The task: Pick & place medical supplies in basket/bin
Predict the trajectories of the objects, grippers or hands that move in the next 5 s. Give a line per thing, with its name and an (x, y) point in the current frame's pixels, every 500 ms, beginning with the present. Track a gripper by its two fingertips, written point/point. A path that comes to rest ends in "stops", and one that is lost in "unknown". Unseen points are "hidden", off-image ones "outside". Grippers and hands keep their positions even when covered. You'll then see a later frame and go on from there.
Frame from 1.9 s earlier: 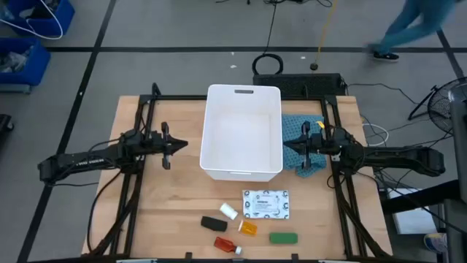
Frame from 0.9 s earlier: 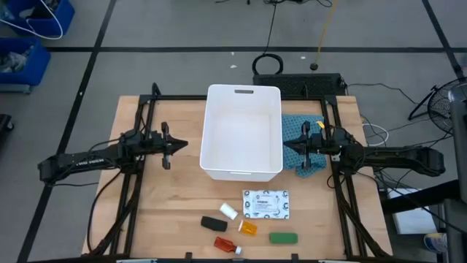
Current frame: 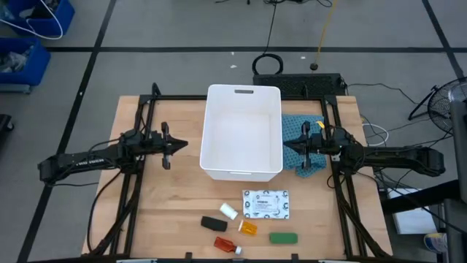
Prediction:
robot's right gripper: (284, 145)/(284, 145) (284, 145)/(284, 145) (284, 145)/(284, 145) (284, 145)/(284, 145) (284, 145)/(284, 145) (284, 145)/(284, 145) (284, 145)/(284, 145) (284, 145)/(284, 145) (288, 152)/(288, 152) (287, 154)/(287, 154) (290, 181)/(290, 181)

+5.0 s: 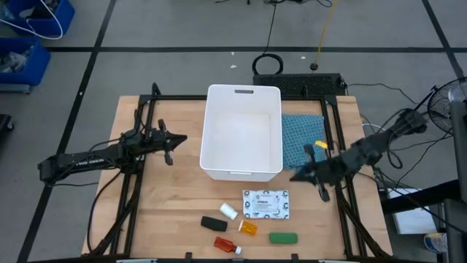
green bandage roll: (283, 238) (283, 238) (283, 238) (283, 238) (283, 238) (283, 237) (284, 234) (279, 230) (301, 207) (284, 167) (267, 126)
robot's right gripper: (290, 181)/(290, 181) (290, 217)/(288, 208) (287, 235)/(283, 219) (284, 247)/(281, 231) (284, 248)/(283, 232) (285, 240)/(286, 229) (286, 235)/(285, 232) (280, 229)/(278, 225) (297, 209)/(295, 205) (292, 177)/(292, 173) (266, 127)/(266, 123)

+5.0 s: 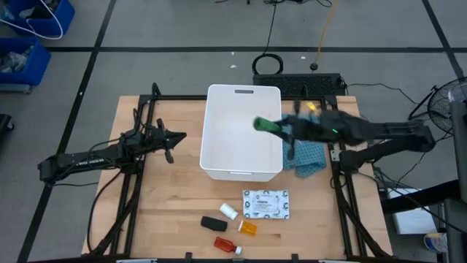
green bandage roll: (267, 126) (251, 127) (234, 129) (237, 135) (238, 136) (239, 135) stops
robot's right gripper: (266, 127)/(266, 123) (239, 117)/(239, 114) (237, 129)/(237, 127) (240, 137)/(239, 134) (242, 139)/(241, 134) (242, 136)/(242, 125) (244, 132)/(244, 128) (266, 153)/(266, 152) (280, 156)/(280, 156) (289, 163)/(289, 163) (288, 166)/(288, 166)

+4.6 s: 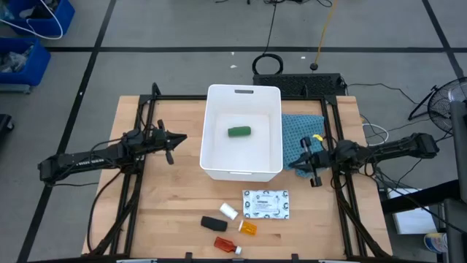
black bandage roll: (214, 224) (214, 224) (214, 224) (214, 224) (214, 224) (214, 224) (214, 224) (214, 224) (213, 224) (201, 198) (187, 166)
robot's left gripper: (187, 136)/(187, 137) (187, 137)/(188, 138) (188, 146)/(188, 148) (194, 163)/(194, 165) (205, 199)/(205, 201) (211, 215)/(206, 230) (212, 216)/(207, 233) (214, 219)/(208, 235) (211, 224)/(209, 228) (203, 210)/(201, 215) (186, 172)/(185, 178)

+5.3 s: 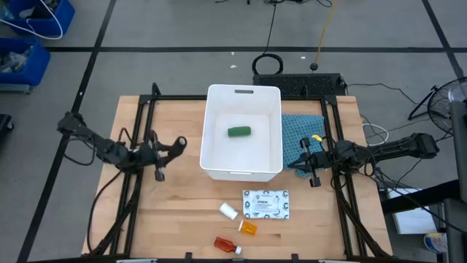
black bandage roll: (178, 146) (194, 132) (211, 118) (230, 127) (250, 143) (246, 151) (245, 151) (245, 150) stops
robot's left gripper: (180, 147)/(181, 152) (178, 135)/(179, 139) (199, 115)/(202, 120) (242, 119)/(242, 124) (246, 143)/(246, 147) (242, 150)/(241, 154) (242, 149)/(241, 154) (244, 141)/(241, 156) (228, 135)/(226, 148) (207, 148)/(207, 148) (196, 147)/(196, 147)

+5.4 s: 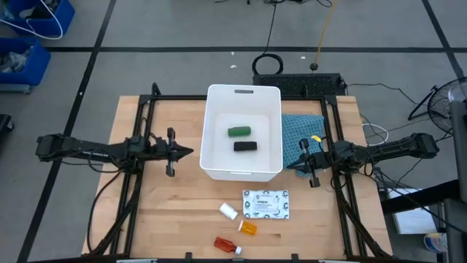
robot's right gripper: (287, 167)/(287, 167) (287, 166)/(287, 166) (291, 170)/(291, 170) (272, 204)/(272, 204) (252, 215)/(252, 215) (236, 234)/(239, 220) (244, 241)/(247, 226) (247, 237)/(250, 224) (248, 235)/(252, 222) (248, 232)/(250, 224) (245, 233)/(246, 222)

